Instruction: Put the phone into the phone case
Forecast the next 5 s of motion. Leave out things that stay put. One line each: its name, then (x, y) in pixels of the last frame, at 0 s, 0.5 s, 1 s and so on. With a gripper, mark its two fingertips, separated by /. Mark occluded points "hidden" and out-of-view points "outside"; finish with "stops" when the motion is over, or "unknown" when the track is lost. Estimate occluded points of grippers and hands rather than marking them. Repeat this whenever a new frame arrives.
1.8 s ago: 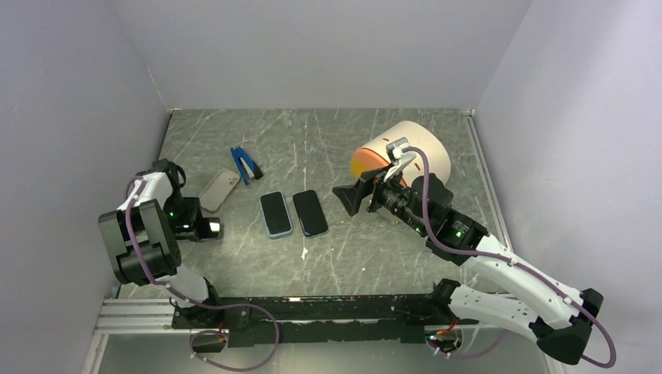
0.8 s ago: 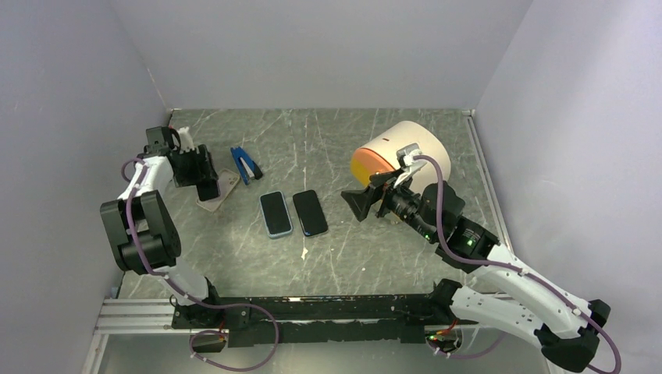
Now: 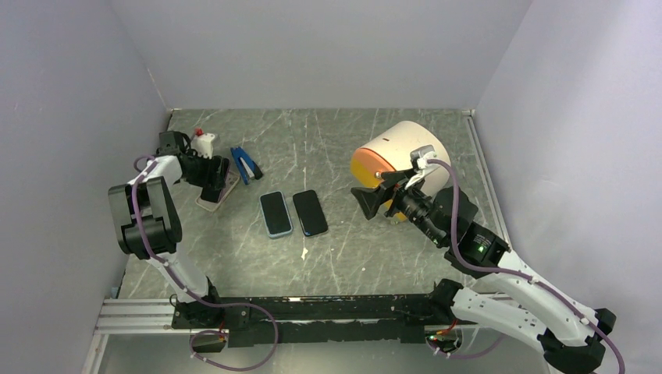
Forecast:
black-screen phone: (214, 185) (215, 190) (212, 197) (212, 199) (213, 200) (218, 203) (223, 212) (225, 216) stops
beige phone case: (218, 190) (217, 192) (214, 198) (214, 199) (215, 200) (220, 203) (225, 213) (226, 217) stops
robot's left gripper: (207, 180)/(224, 185) (205, 188)/(222, 192) (203, 196)/(221, 201) (201, 198)/(222, 205) (201, 200)/(222, 207) (208, 204)/(226, 211) (211, 216)/(230, 222) (213, 216)/(233, 223) (214, 218)/(236, 224) (217, 215)/(238, 221) (220, 215)/(240, 221)
robot's right gripper: (353, 187)/(381, 173) (356, 189)/(384, 174) (358, 190)/(385, 175) (359, 191)/(387, 176) (359, 191)/(387, 176) (359, 191)/(387, 176) (359, 194)/(385, 179) (361, 198)/(386, 184) (364, 198)/(390, 184) (366, 197)/(392, 184) (359, 197)/(383, 188)

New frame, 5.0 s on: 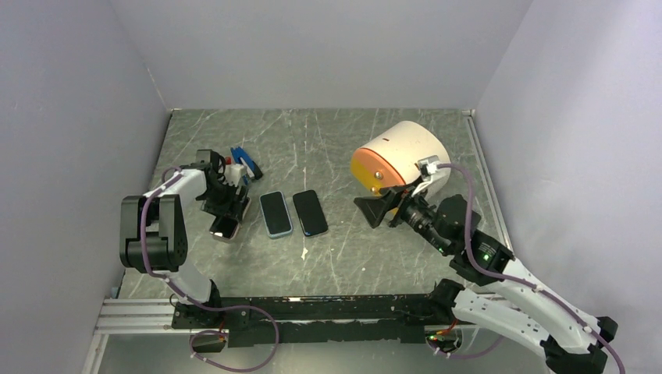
black-screen phone: (230, 218) (237, 219) (241, 218) (241, 218) (240, 220) (239, 221) (239, 215) (242, 205) (251, 196) (254, 201) (255, 202)
beige phone case: (231, 219) (237, 220) (241, 219) (241, 219) (240, 221) (239, 222) (239, 216) (243, 206) (253, 196) (256, 201) (258, 202)
robot's left gripper: (221, 216)/(241, 221) (230, 214)/(240, 216) (223, 208)/(241, 208) (209, 197)/(234, 191) (230, 210)/(255, 211) (231, 213)/(255, 217) (227, 213)/(248, 210) (233, 201)/(252, 194) (246, 191)/(262, 182) (251, 195)/(266, 185) (253, 197)/(268, 187)
robot's right gripper: (355, 198)/(378, 189) (340, 199)/(359, 194) (330, 198)/(350, 194) (336, 196)/(355, 190) (341, 197)/(361, 189) (345, 196)/(367, 188) (330, 203)/(350, 197) (288, 217)/(309, 208) (259, 220)/(282, 211) (253, 220)/(274, 209) (253, 219)/(273, 207)

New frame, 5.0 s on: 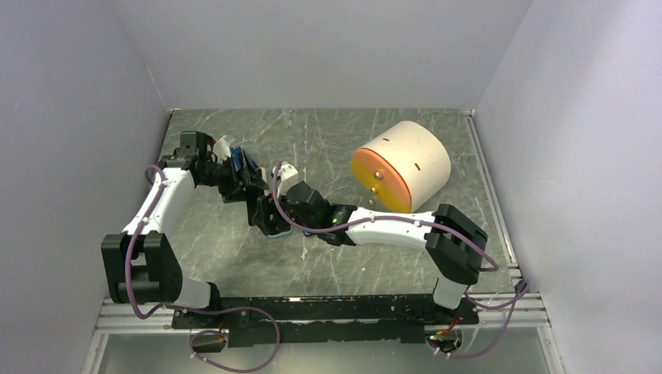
black-screen phone: (255, 202) (257, 202) (261, 202) (269, 199) (283, 189) (295, 180) (293, 181) (285, 183) stops
beige phone case: (258, 202) (259, 202) (264, 202) (271, 199) (284, 189) (296, 180) (293, 181) (285, 183) stops
robot's left gripper: (253, 197)/(268, 187) (254, 198)/(269, 188) (255, 198)/(269, 189) (256, 193)/(272, 183) (254, 168)/(269, 162) (259, 160)/(269, 160) (266, 160)/(268, 166) (272, 160)/(269, 166) stops
robot's right gripper: (253, 219)/(273, 207) (258, 218)/(269, 211) (268, 215)/(270, 213) (275, 210)/(277, 209) (294, 199)/(296, 198) (307, 200)/(309, 199) (306, 200)/(306, 199) (296, 204)/(296, 203) (295, 202)/(295, 201) (294, 203)/(294, 202) (285, 202)/(286, 201)

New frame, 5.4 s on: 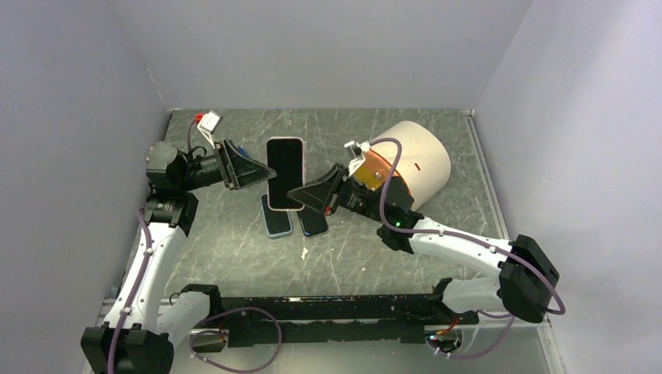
black-screen phone: (286, 174) (285, 177) (285, 180) (284, 184) (286, 189) (286, 191) (285, 191) (287, 190) (287, 187) (287, 178) (287, 179)
beige phone case: (286, 174) (285, 177) (285, 180) (284, 184) (286, 189) (286, 191) (285, 191) (287, 190) (287, 187) (287, 178) (287, 179)
robot's right gripper: (288, 192)/(289, 191) (290, 189)/(290, 188) (290, 190)/(291, 189) (290, 201)/(290, 199) (291, 206)/(292, 205) (290, 209)/(291, 208) (290, 208)/(290, 206) (291, 207)/(291, 206) (291, 205)/(292, 204) (290, 195)/(291, 193) (287, 195)/(288, 193)

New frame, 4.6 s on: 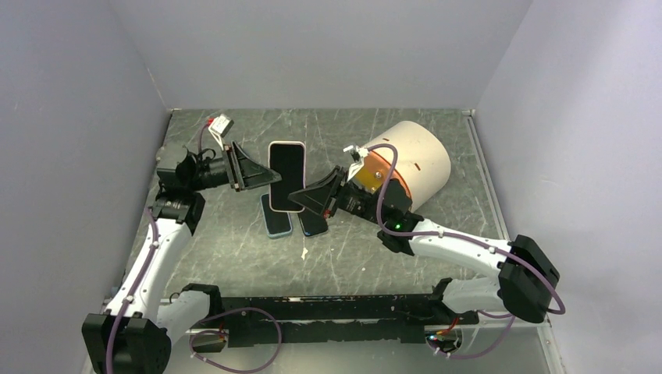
black-screen phone: (287, 177) (287, 180) (290, 187) (293, 194) (293, 193) (296, 194) (296, 188) (296, 194) (296, 200) (287, 206) (261, 213)
beige phone case: (287, 177) (287, 180) (290, 187) (293, 194) (293, 193) (296, 194) (296, 188) (296, 194) (296, 200) (287, 206) (261, 213)
robot's left gripper: (281, 177)/(281, 176) (283, 180)/(283, 180) (289, 192)/(289, 193) (291, 196)/(291, 197) (289, 193)/(289, 193) (292, 193)/(292, 194) (291, 188)/(292, 188) (290, 182)/(293, 183) (290, 181)/(290, 181) (259, 157)/(279, 163) (220, 147)/(249, 158)
robot's right gripper: (289, 194)/(290, 193) (287, 196)/(289, 193) (301, 185)/(306, 178) (304, 177)/(309, 172) (307, 171)/(308, 171) (304, 174)/(310, 171) (303, 176)/(306, 175) (304, 183)/(304, 183) (304, 187)/(304, 187) (300, 191)/(301, 190) (267, 199)/(268, 199)

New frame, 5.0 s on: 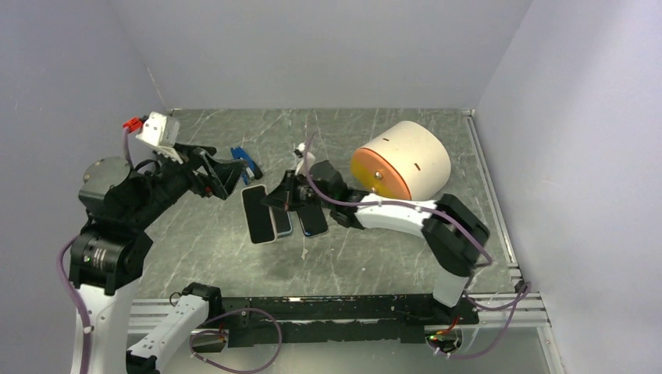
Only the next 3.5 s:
black-screen phone: (259, 214) (251, 218) (242, 221) (237, 225) stops
beige phone case: (259, 214) (251, 218) (242, 222) (237, 226) stops
robot's left gripper: (217, 147)/(247, 158) (204, 150)/(237, 159) (203, 151)/(237, 160) (203, 151)/(236, 159) (206, 150)/(239, 157) (235, 161)/(262, 165) (259, 189)/(279, 192) (262, 190)/(282, 192)
robot's right gripper: (264, 201)/(265, 201) (241, 213)/(243, 213) (232, 211)/(235, 211) (239, 208)/(248, 207) (245, 184)/(262, 181) (297, 185)/(323, 177) (349, 183)/(379, 181) (359, 183)/(388, 183)

